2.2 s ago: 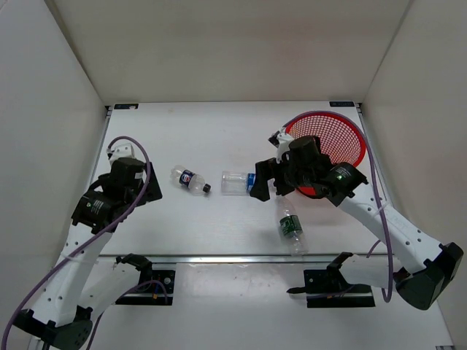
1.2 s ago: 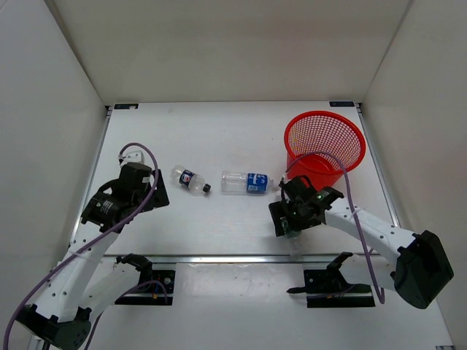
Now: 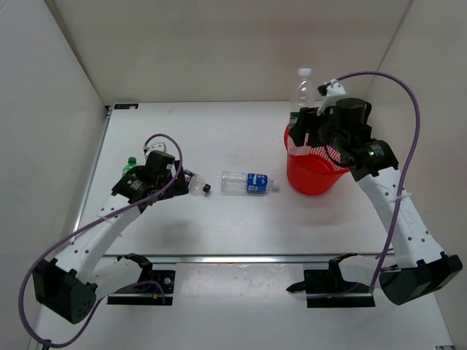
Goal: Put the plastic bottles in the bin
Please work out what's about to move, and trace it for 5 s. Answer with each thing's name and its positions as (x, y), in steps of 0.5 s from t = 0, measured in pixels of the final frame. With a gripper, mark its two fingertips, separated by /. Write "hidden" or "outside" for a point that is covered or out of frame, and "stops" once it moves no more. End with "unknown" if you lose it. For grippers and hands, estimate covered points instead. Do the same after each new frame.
clear bottle with green label: (301, 113) (328, 133) (314, 157) stops
small Pepsi bottle with black cap: (190, 179) (190, 179) (190, 179) (191, 181) (198, 175) (257, 124) (327, 126) (334, 149) (337, 158) stops
robot's left gripper: (157, 193)/(183, 187) (160, 182)/(185, 177) (164, 177)/(187, 169) (175, 183)/(196, 176) (182, 182)/(197, 178) (255, 102)/(272, 101) (323, 118)/(339, 120) (301, 109)/(326, 114) (155, 150)/(180, 140) (139, 182)/(163, 171) (139, 187)/(163, 176)
robot's right gripper: (290, 132)/(307, 129) (314, 132)/(343, 133) (305, 119)/(336, 117) (332, 118)/(367, 119) (348, 134)/(382, 139) (359, 147)/(393, 155) (361, 148)/(396, 157) (348, 148)/(383, 154) (275, 163)/(300, 149) (239, 193)/(252, 175) (242, 197)/(254, 179)

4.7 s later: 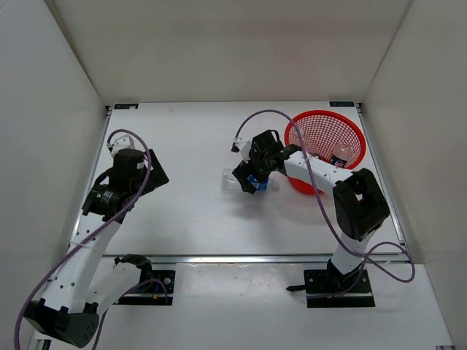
clear bottle with blue label: (250, 182) (247, 189) (300, 122) (310, 138) (304, 158) (304, 158) (304, 158) (304, 158) (304, 158) hidden hidden
green plastic bottle: hidden hidden hidden (130, 179) (130, 179) (130, 179) (131, 177) (158, 152) (212, 150) (233, 159) (236, 162)
robot's left gripper: (138, 185)/(163, 174) (138, 187)/(163, 176) (139, 188)/(163, 177) (137, 183)/(161, 172) (124, 179)/(147, 167) (117, 181)/(139, 173) (124, 183)/(137, 180) (145, 164)/(160, 164) (210, 153)/(222, 157) (226, 163)/(234, 169) (226, 168)/(234, 174)
robot's right gripper: (243, 190)/(256, 172) (243, 196)/(251, 184) (262, 129)/(276, 119) (306, 124)/(332, 121) (320, 108)/(348, 107) (325, 117)/(353, 117) (324, 118)/(351, 119) (305, 125)/(332, 122) (247, 149)/(259, 144) (236, 140)/(247, 136) (230, 139)/(233, 137)

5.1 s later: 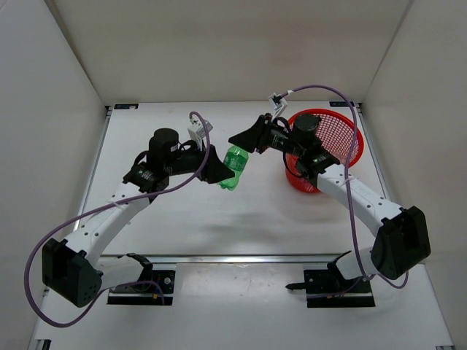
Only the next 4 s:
clear bottle with green label: hidden (314, 151) (347, 146) (347, 144) (347, 144) hidden hidden hidden hidden
small Pepsi bottle with black cap: hidden (333, 163) hidden (366, 155) (366, 155) hidden hidden hidden (366, 155)
clear bottle with blue label: hidden (304, 158) (335, 152) (336, 150) (336, 150) (336, 150) hidden hidden hidden
green plastic bottle: (236, 163) (275, 139) (324, 125) (348, 107) (359, 144) (356, 146) hidden hidden hidden
red mesh bin: (322, 149) (322, 149) (354, 143) stops
robot's left gripper: (226, 167)/(234, 173) (189, 158)/(210, 163) (132, 174)/(158, 165) (136, 171)/(160, 162) (137, 173)/(162, 164) (137, 176)/(162, 168) (132, 183)/(158, 174) (131, 187)/(157, 178) (131, 188)/(157, 179)
robot's right gripper: (230, 138)/(234, 136) (265, 121)/(270, 120) (329, 104)/(336, 105) (362, 77)/(371, 78) (359, 101)/(389, 108) (342, 122)/(374, 127) (294, 156)/(322, 153) (287, 160)/(314, 157) (286, 162)/(312, 158)

